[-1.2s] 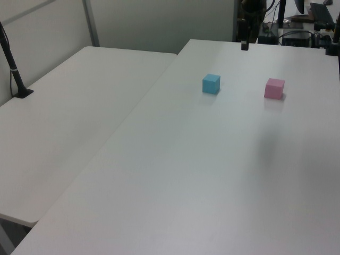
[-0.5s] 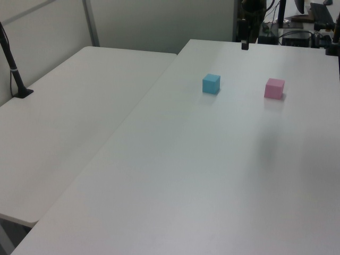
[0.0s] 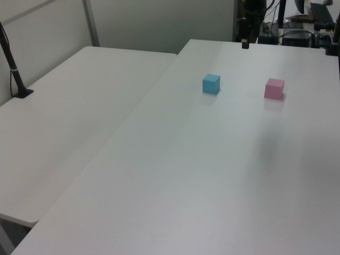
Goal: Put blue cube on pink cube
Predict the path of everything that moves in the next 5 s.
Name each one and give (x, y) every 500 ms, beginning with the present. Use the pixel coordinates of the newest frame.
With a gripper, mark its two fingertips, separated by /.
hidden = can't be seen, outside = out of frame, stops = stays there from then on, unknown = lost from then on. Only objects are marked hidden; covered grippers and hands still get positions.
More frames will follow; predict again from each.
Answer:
blue cube: (211, 84) (211, 84) (211, 84) (211, 84) (211, 84) (211, 84) (211, 84) (211, 84) (211, 74) (215, 52) (226, 39)
gripper: (255, 37)/(246, 49) (255, 37)/(246, 49) (245, 34)/(235, 45) (222, 39)/(210, 48) (219, 51)/(207, 61) (217, 68)/(207, 79) (216, 77)/(207, 87) (216, 81)/(209, 89) (213, 75)/(207, 81) (218, 50)/(212, 55) (229, 38)/(223, 44)

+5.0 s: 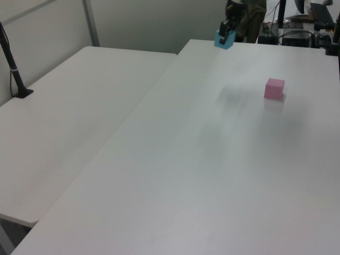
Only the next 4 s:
blue cube: (225, 39) (253, 35) (270, 45) (276, 60) (277, 70) (276, 75) stops
gripper: (228, 39)/(222, 44) (255, 36)/(250, 40) (273, 43)/(268, 49) (279, 59)/(276, 67) (280, 68)/(276, 76) (277, 72)/(274, 81) (282, 68)/(276, 80) (282, 48)/(275, 59) (281, 20)/(274, 30)

